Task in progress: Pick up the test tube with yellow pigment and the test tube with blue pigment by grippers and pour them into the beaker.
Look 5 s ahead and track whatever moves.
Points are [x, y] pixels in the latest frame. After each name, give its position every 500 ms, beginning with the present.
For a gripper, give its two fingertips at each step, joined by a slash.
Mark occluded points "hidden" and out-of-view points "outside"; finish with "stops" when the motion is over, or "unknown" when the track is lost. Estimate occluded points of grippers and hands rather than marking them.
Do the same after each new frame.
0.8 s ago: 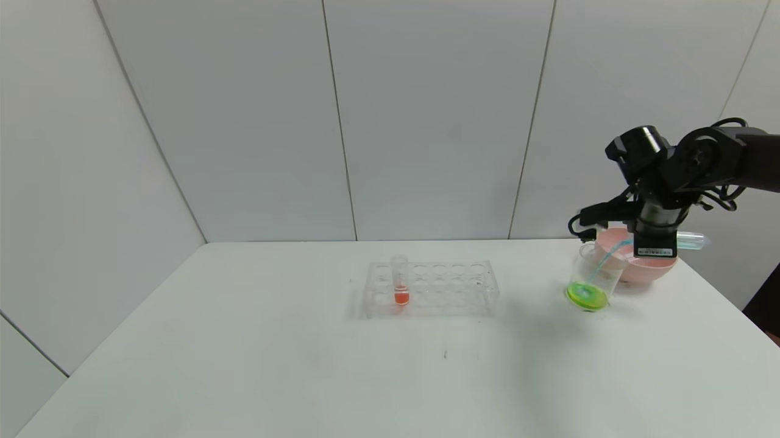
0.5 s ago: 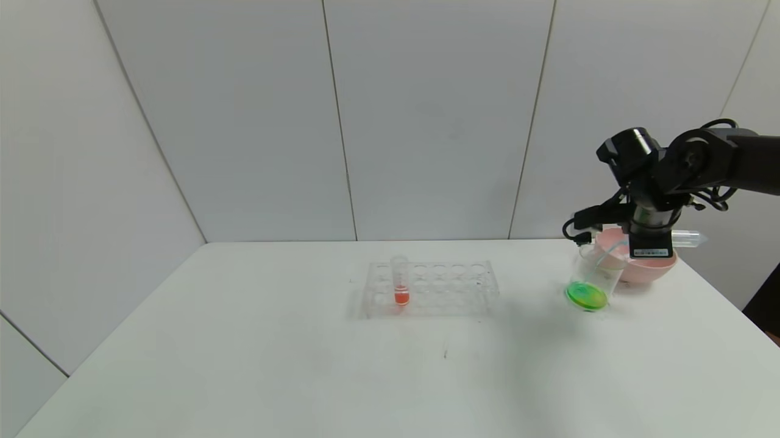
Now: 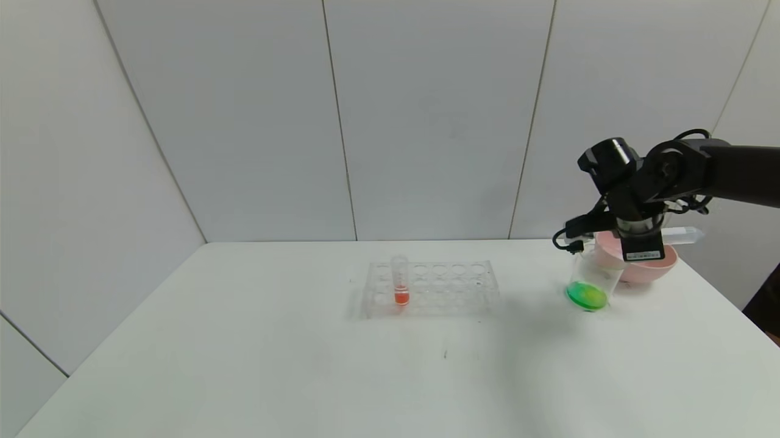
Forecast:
clear test tube with blue pigment: [659, 237] [641, 233] [622, 228] [610, 204] [649, 218] [701, 239] [673, 226] [641, 221] [636, 232] [633, 245] [633, 246]
robot's right gripper: [641, 248]/[639, 234] [638, 243]/[635, 229] [607, 236]/[610, 224] [594, 184]/[604, 179] [639, 201]/[651, 200] [700, 226]/[715, 225] [671, 212]/[684, 211] [638, 207]/[650, 206] [628, 209]/[650, 209] [587, 198]/[621, 197] [574, 180]/[616, 180]

